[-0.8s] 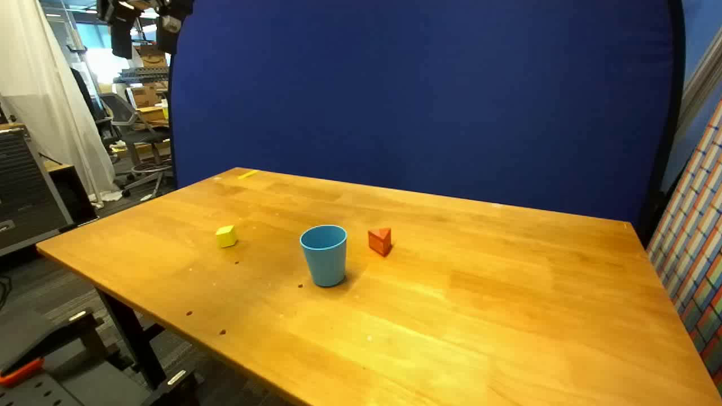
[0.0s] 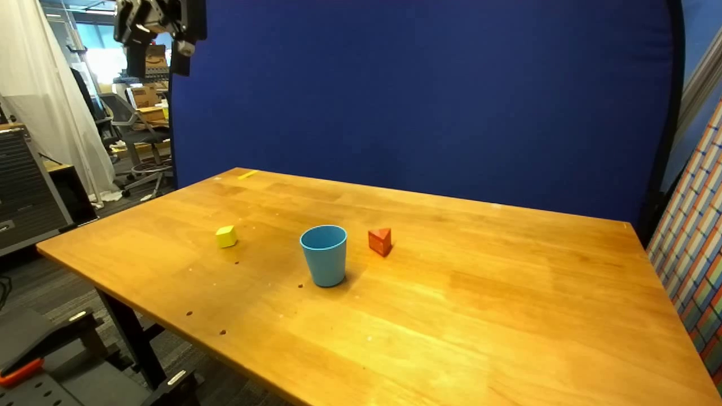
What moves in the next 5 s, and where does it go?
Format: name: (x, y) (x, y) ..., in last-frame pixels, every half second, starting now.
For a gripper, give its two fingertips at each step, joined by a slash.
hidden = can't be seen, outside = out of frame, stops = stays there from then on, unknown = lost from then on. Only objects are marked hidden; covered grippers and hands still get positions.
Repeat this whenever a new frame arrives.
yellow block: (227, 236) (227, 236) (227, 236) (227, 236) (227, 236) (226, 236) (246, 209) (260, 187) (258, 197) (280, 200) (299, 201)
gripper: (181, 72)/(139, 76) (218, 156)/(184, 150) (221, 195)/(192, 192) (227, 222)/(201, 218) (236, 232)/(210, 228) (231, 237)/(220, 235) (250, 217)/(239, 215) (265, 188)/(257, 184) (258, 200)/(255, 194) (276, 206)/(276, 199) (296, 206)/(297, 198)

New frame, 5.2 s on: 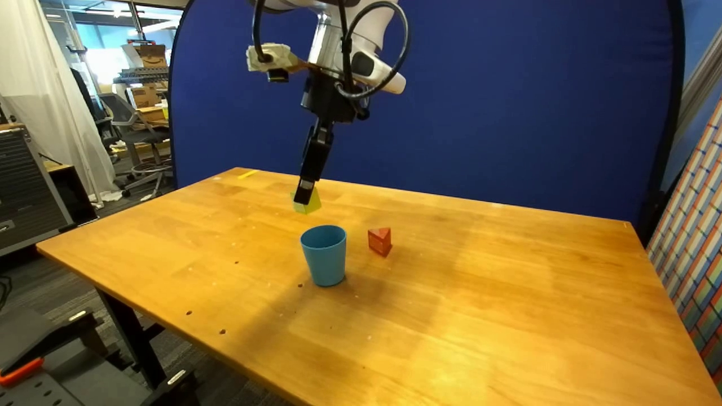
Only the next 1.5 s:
yellow block: (306, 201) (326, 196) hidden hidden
gripper: (302, 205)/(303, 198) (324, 201)/(323, 194) (325, 206)/(325, 190) (316, 183)/(305, 167)

